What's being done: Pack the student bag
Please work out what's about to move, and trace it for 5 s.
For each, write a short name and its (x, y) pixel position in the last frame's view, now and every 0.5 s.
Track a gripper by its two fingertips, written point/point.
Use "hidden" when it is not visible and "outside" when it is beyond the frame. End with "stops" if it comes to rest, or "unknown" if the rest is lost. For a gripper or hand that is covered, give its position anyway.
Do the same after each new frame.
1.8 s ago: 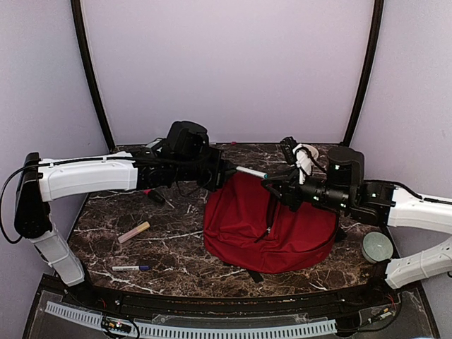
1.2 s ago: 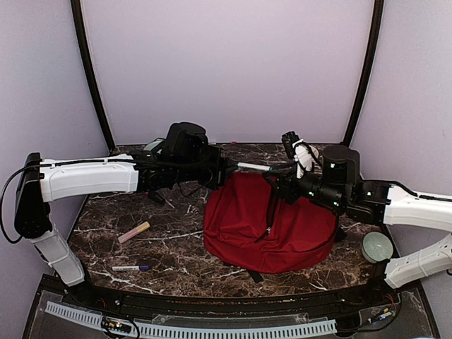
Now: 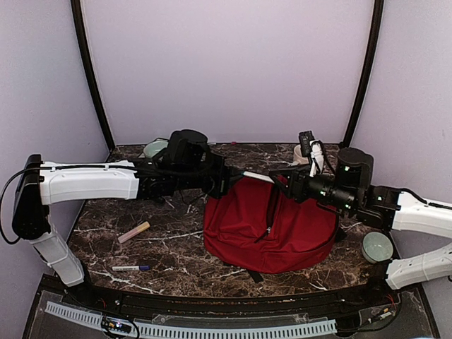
white marker with teal cap: (261, 177) (260, 178) (259, 180) (255, 198) (253, 214) (253, 214) (253, 214) (254, 212) (254, 179) (253, 168) (252, 174)
robot's left gripper: (242, 175)/(242, 172) (241, 174)/(241, 172) (239, 175)/(239, 172) (241, 173)/(241, 173) (215, 192)/(219, 179) (203, 196)/(209, 183) (199, 195)/(203, 183) (197, 193)/(201, 181) (201, 167)/(209, 158) (227, 164)/(236, 158) (232, 149)/(241, 141)
robot's right gripper: (270, 173)/(280, 170) (269, 179)/(277, 176) (267, 182)/(274, 179) (266, 182)/(274, 179) (258, 191)/(267, 188) (242, 199)/(251, 195) (243, 206)/(250, 202) (243, 207)/(246, 205) (245, 163)/(248, 162) (243, 153)/(245, 153) (241, 163)/(243, 162)

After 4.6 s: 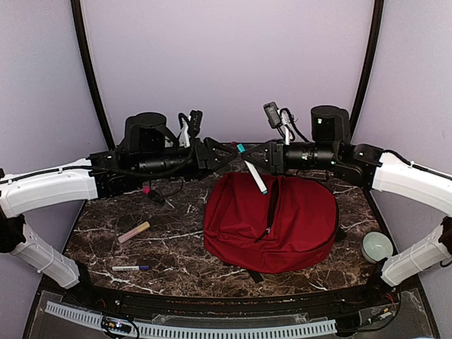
white marker with teal cap: (252, 169) (252, 174) (252, 179) (252, 180) (238, 173) (230, 165) (230, 158) (229, 156) (228, 155) (251, 172) (277, 191)
robot's left gripper: (228, 160)/(236, 154) (232, 152)/(241, 144) (234, 159)/(241, 153) (239, 156)/(241, 154) (212, 166)/(213, 164) (208, 151)/(209, 148) (209, 148)/(209, 145) (208, 148)/(208, 144) (206, 148)/(206, 145) (194, 177)/(203, 148) (187, 189)/(200, 163)
robot's right gripper: (243, 156)/(244, 155) (241, 163)/(242, 162) (239, 166)/(241, 165) (238, 167)/(243, 163) (244, 181)/(256, 171) (250, 170)/(258, 164) (245, 164)/(248, 162) (245, 161)/(246, 161) (243, 163)/(244, 163) (259, 166)/(260, 165) (293, 198)/(296, 198)

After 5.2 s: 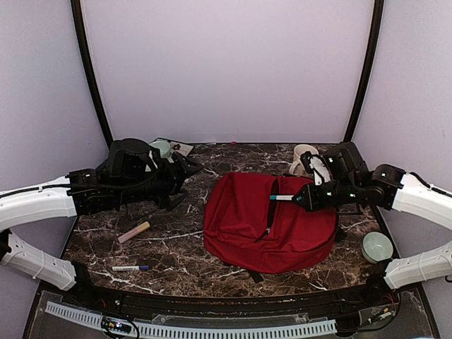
white marker with teal cap: (286, 198) (283, 197) (274, 199) hidden hidden hidden hidden hidden hidden hidden hidden
pink highlighter with yellow cap: (133, 232) (133, 232) (133, 232) (133, 232) (133, 232) (133, 232) (133, 232) (134, 233) (138, 235) (144, 235) (152, 217)
robot's left gripper: (188, 191)/(202, 166) (186, 192)/(200, 168) (183, 189)/(196, 165) (181, 185)/(194, 162) (176, 178)/(191, 158) (143, 200)/(170, 186) (123, 216)/(151, 212) (126, 234)/(150, 237) (136, 235)/(143, 235) (144, 236)/(150, 235) (153, 218)/(159, 214)
robot's right gripper: (294, 199)/(297, 198) (291, 198)/(294, 198) (284, 202)/(285, 202) (269, 207)/(270, 207) (264, 199)/(269, 197) (286, 189)/(295, 186) (301, 186)/(312, 183) (302, 188)/(314, 184) (301, 189)/(312, 185) (300, 190)/(311, 185) (299, 183)/(311, 179)

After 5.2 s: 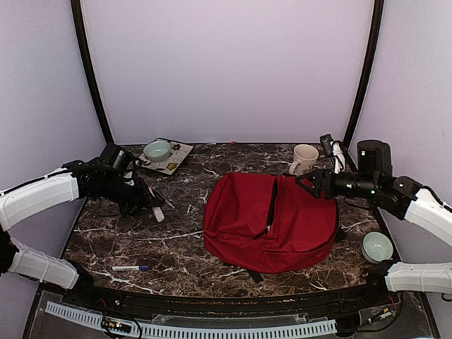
pink highlighter with yellow cap: (155, 209) (168, 204) (186, 188) (207, 168) (210, 163) (212, 160) (213, 156) (217, 154) (224, 151) (270, 149) (287, 166)
robot's left gripper: (155, 210)/(160, 205) (167, 210)/(171, 204) (190, 198)/(193, 190) (209, 171)/(210, 162) (213, 164)/(214, 155) (215, 160)/(215, 152) (215, 160)/(215, 151) (214, 160)/(215, 151) (182, 169)/(192, 136) (133, 184)/(149, 157) (131, 183)/(157, 169)
robot's right gripper: (296, 180)/(308, 177) (287, 178)/(297, 176) (247, 186)/(257, 181) (224, 174)/(235, 172) (219, 166)/(227, 165) (218, 164)/(224, 164) (218, 161)/(223, 160) (219, 161)/(222, 160) (238, 153)/(241, 153) (282, 156)/(285, 155) (296, 169)/(299, 168)

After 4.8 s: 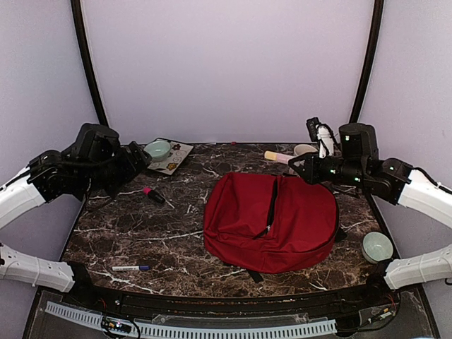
pink highlighter with yellow cap: (282, 158) (294, 176) (288, 188) (290, 193) (289, 197) (276, 206) (275, 208) (285, 197) (290, 191) (286, 184) (274, 188)
robot's left gripper: (127, 178)/(150, 157) (138, 191)/(166, 179) (145, 194)/(172, 182) (144, 199)/(171, 188) (145, 198)/(171, 187) (147, 200)/(173, 188) (158, 199)/(181, 188) (175, 195)/(199, 189) (173, 193)/(196, 188) (176, 195)/(200, 191) (172, 192)/(196, 187)
robot's right gripper: (290, 162)/(293, 162) (301, 176)/(304, 176) (296, 188)/(299, 188) (297, 192)/(300, 192) (295, 200)/(299, 200) (286, 205)/(289, 205) (283, 211)/(285, 211) (294, 192)/(297, 192) (299, 192)/(302, 193) (290, 187)/(293, 187) (280, 191)/(282, 191)

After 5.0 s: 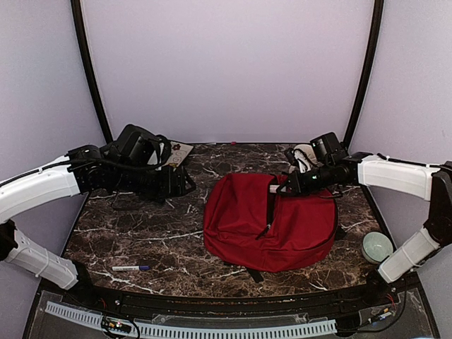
pink highlighter with yellow cap: (273, 189) (258, 196) (250, 200) (250, 204) (257, 214) (258, 216) (258, 216) (258, 216) hidden hidden hidden
robot's left gripper: (172, 192)/(195, 187) (170, 192)/(193, 187) (173, 191)/(196, 186) (173, 191)/(196, 186) (173, 191)/(196, 186) (171, 189)/(194, 184) (170, 189)/(193, 184) (170, 190)/(193, 185) (169, 191)/(192, 186) (158, 198)/(183, 192) (111, 240)/(141, 228)
robot's right gripper: (278, 192)/(280, 192) (261, 199)/(263, 199) (253, 203)/(255, 203) (254, 208)/(258, 206) (260, 204)/(265, 201) (268, 211)/(273, 209) (279, 227)/(280, 227) (270, 231)/(270, 231) (258, 222)/(258, 222) (272, 230)/(274, 229) (277, 223)/(280, 221)

